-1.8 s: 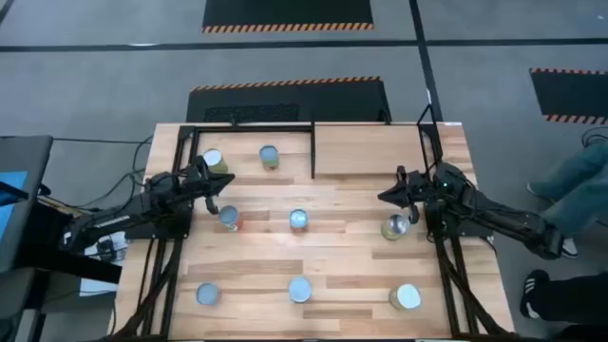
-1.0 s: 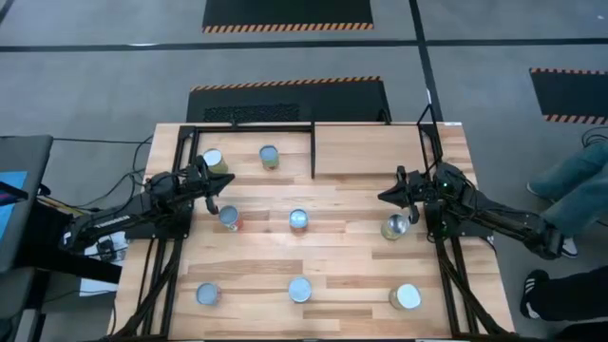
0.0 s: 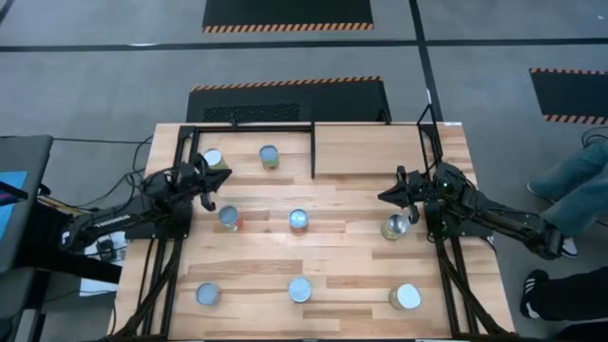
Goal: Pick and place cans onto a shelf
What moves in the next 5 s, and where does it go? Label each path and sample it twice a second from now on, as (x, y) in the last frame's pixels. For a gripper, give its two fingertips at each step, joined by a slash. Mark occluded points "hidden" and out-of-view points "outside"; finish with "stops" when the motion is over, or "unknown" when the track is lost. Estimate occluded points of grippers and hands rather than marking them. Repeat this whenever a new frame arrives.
small green-labelled can: (270, 158) (270, 158) (270, 158) (270, 158) hidden hidden (275, 155) (300, 143) (325, 130) (336, 128) (337, 132)
robot's left gripper: (233, 172)/(233, 172) (258, 160)/(258, 160) (271, 159)/(271, 159) (270, 160)/(271, 166) (272, 154)/(273, 160) (271, 153)/(272, 160) (274, 156)/(274, 156) (292, 114)/(292, 114) (333, 120)/(333, 120) (344, 134)/(344, 134) (341, 138)/(341, 138)

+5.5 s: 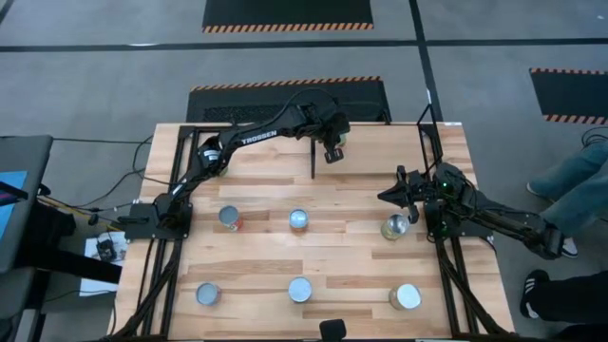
small green-labelled can: (338, 136) (338, 137) (337, 138) (338, 140) (338, 143) (337, 144) (337, 147) stops
robot's left gripper: (338, 139)/(338, 139) (337, 138)/(338, 139) (337, 140)/(338, 140) (338, 142)/(338, 142) (339, 146)/(339, 146) (338, 146)/(339, 148) (340, 147)/(341, 151) (339, 149)/(340, 151) (339, 151)/(339, 152) stops

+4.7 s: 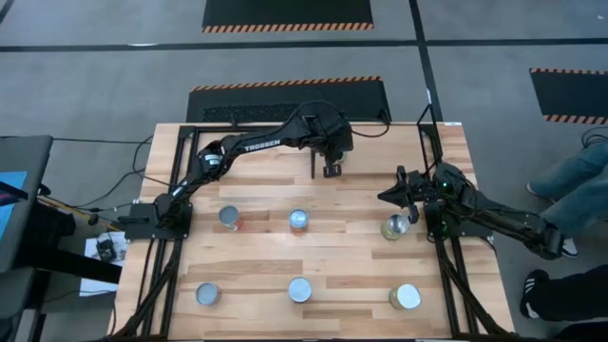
robot's left gripper: (341, 156)/(341, 156) (341, 155)/(341, 155) (340, 153)/(340, 155) (347, 145)/(347, 149) (357, 153)/(357, 154) (341, 168)/(341, 168) (295, 187)/(295, 188) (282, 189)/(282, 189) stops
robot's right gripper: (378, 198)/(378, 195) (378, 198)/(378, 195) (378, 198)/(378, 195) (378, 198)/(378, 195) (378, 198)/(378, 195) (378, 198)/(378, 195) (378, 197)/(378, 195) (384, 187)/(383, 185) (380, 196)/(380, 196) (378, 242)/(378, 242) (402, 296)/(402, 294)

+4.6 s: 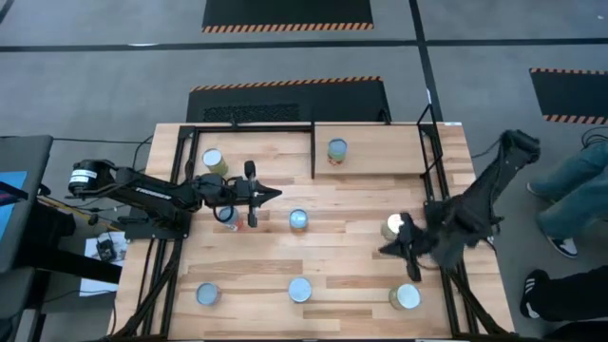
large pale-labelled can: (405, 297) hidden hidden hidden hidden hidden hidden (362, 164) (361, 155) stops
robot's right gripper: (380, 253)/(380, 253) (405, 302)/(407, 298) (399, 305)/(405, 296) (400, 300)/(404, 294) (400, 295)/(400, 293) (380, 275)/(380, 274) (355, 199)/(355, 198) (369, 165)/(369, 165) (365, 157)/(365, 157) (362, 156)/(362, 156) (360, 157)/(360, 156)

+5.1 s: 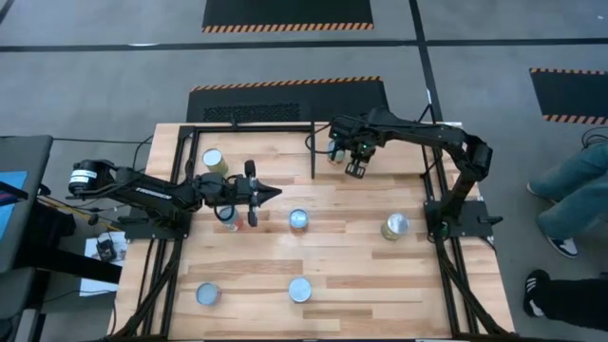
short orange-labelled can: (298, 220) (298, 220) (298, 220) (298, 220) (299, 220) (302, 219) (311, 217) hidden hidden hidden hidden
robot's right gripper: (359, 157)/(360, 156) (357, 158)/(360, 151) (358, 173)/(358, 172) (322, 219)/(322, 215) (305, 232)/(303, 220) (301, 229)/(300, 221) (311, 226)/(310, 225) (365, 194)/(366, 193) (382, 167)/(383, 167) (375, 161)/(375, 161) (373, 162)/(374, 160)

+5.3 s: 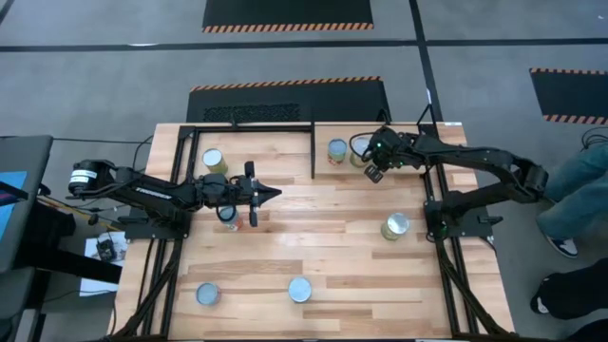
robot's left gripper: (282, 192)/(282, 192) (282, 192)/(282, 192) (282, 192)/(282, 192) (275, 183)/(275, 183) (223, 162)/(226, 165) (216, 155)/(220, 161) (218, 157)/(221, 163) (219, 163)/(219, 163) (254, 192)/(254, 192) (305, 222)/(305, 222) (326, 212)/(326, 212)
robot's right gripper: (374, 160)/(377, 156) (372, 161)/(377, 155) (380, 166)/(387, 157) (366, 195)/(367, 194) (353, 209)/(353, 208) (352, 210)/(353, 209) (352, 210)/(352, 209) (352, 210)/(352, 209) (354, 219)/(354, 219) (360, 229)/(360, 229) (365, 234)/(365, 234)

